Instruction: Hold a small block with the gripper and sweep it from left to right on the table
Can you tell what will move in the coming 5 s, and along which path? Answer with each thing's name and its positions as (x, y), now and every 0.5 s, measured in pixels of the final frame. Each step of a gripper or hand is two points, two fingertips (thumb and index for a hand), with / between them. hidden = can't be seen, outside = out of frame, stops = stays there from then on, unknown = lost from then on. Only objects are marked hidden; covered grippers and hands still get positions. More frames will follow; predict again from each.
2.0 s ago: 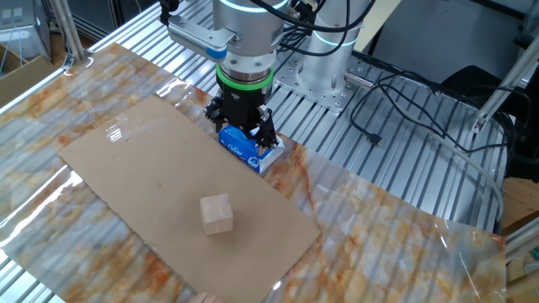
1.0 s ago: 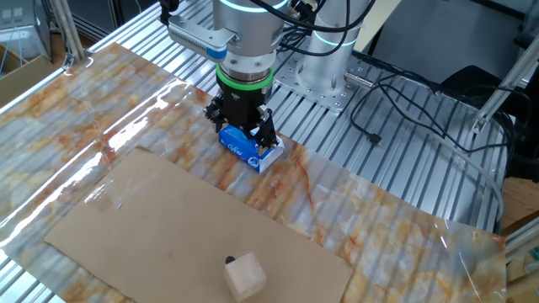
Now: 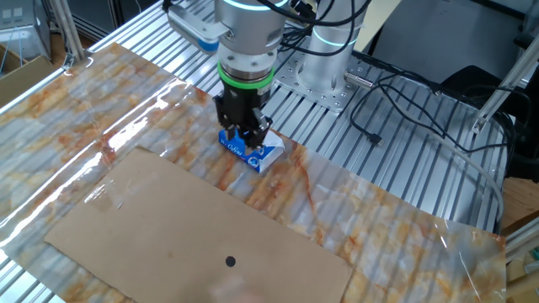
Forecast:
small wooden block: (231, 296) (152, 224) (134, 210) stops
human hand: (219, 301)/(238, 295) (173, 295)/(186, 256) outside outside outside outside outside outside outside outside outside
gripper: (250, 152)/(231, 138) (242, 149)/(238, 143) (241, 146)/(241, 146) (241, 147)/(241, 147) (241, 150)/(241, 150) (243, 150)/(243, 150) (236, 153)/(236, 153) (213, 163)/(213, 163) (185, 176)/(185, 176) (164, 183)/(164, 183) (156, 181)/(156, 181)

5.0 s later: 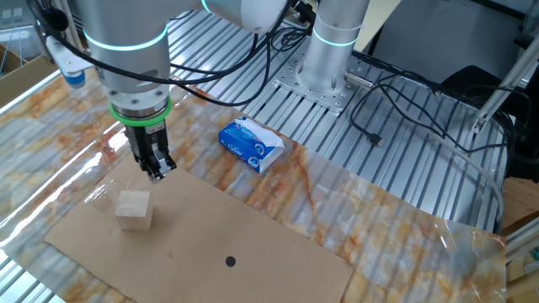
gripper: (155, 180)/(155, 180) (155, 182)/(155, 182) (155, 181)/(155, 181) (156, 180)/(156, 180) (156, 182)/(156, 182) (156, 181)/(156, 181) (155, 181)/(155, 181) (152, 182)/(152, 182) (134, 190)/(134, 190) (134, 188)/(134, 188) (132, 201)/(131, 182)

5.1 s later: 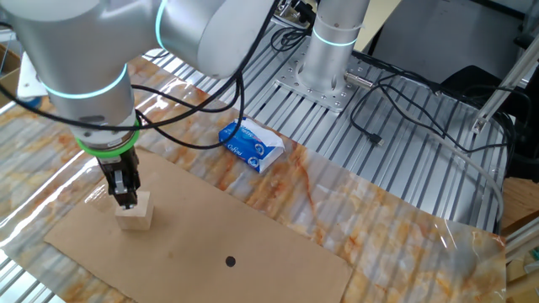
gripper: (132, 201)/(131, 182) (127, 206)/(127, 175) (126, 208)/(126, 172) (123, 209)/(123, 177) (128, 207)/(127, 174) (128, 206)/(127, 175) (128, 206)/(128, 175) (129, 203)/(128, 180) (129, 204)/(128, 181) (129, 205)/(129, 175) (127, 207)/(130, 176)

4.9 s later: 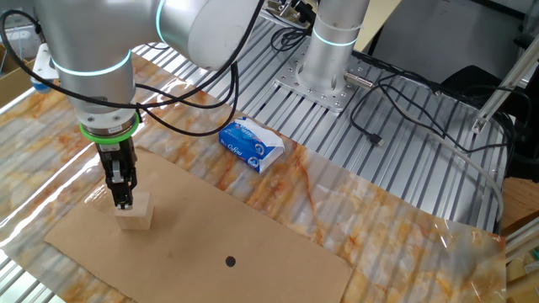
gripper: (127, 207)/(129, 176) (127, 208)/(129, 170) (128, 208)/(130, 169) (128, 213)/(130, 174) (130, 219)/(132, 180) (132, 225)/(134, 186) (132, 230)/(136, 191) (133, 229)/(137, 199) (133, 226)/(137, 203) stops

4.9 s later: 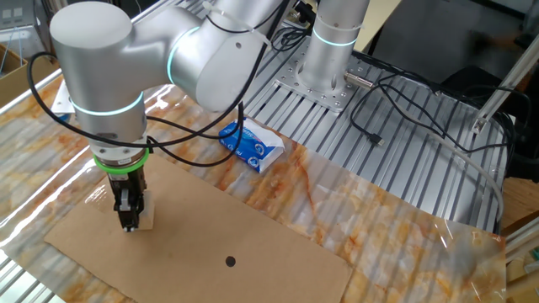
gripper: (135, 227)/(138, 205) (141, 228)/(144, 205) (144, 228)/(147, 205) (144, 228)/(147, 205) (144, 228)/(147, 206) (145, 228)/(147, 205) (144, 228)/(147, 206) (145, 228)/(146, 205) (148, 227)/(144, 206) (152, 226)/(140, 208) (155, 225)/(137, 209)

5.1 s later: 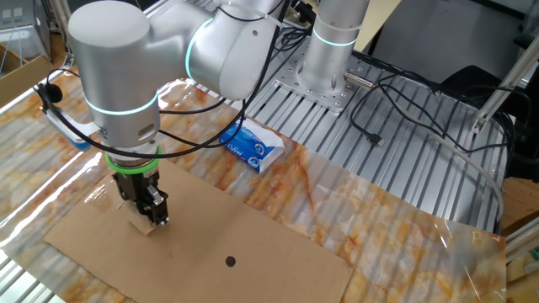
small wooden block: (146, 213) (146, 214) (147, 216) (150, 220) (153, 225) (160, 231) (170, 239) (183, 246) (202, 254) (216, 258) (219, 257)
gripper: (155, 225)/(137, 209) (155, 225)/(137, 210) (156, 225)/(138, 210) (158, 229)/(140, 214) (162, 235)/(145, 219) (170, 241)/(152, 224) (178, 248)/(160, 231) (193, 257)/(176, 238) (210, 264)/(194, 244) (227, 268)/(210, 246) (231, 267)/(214, 246)

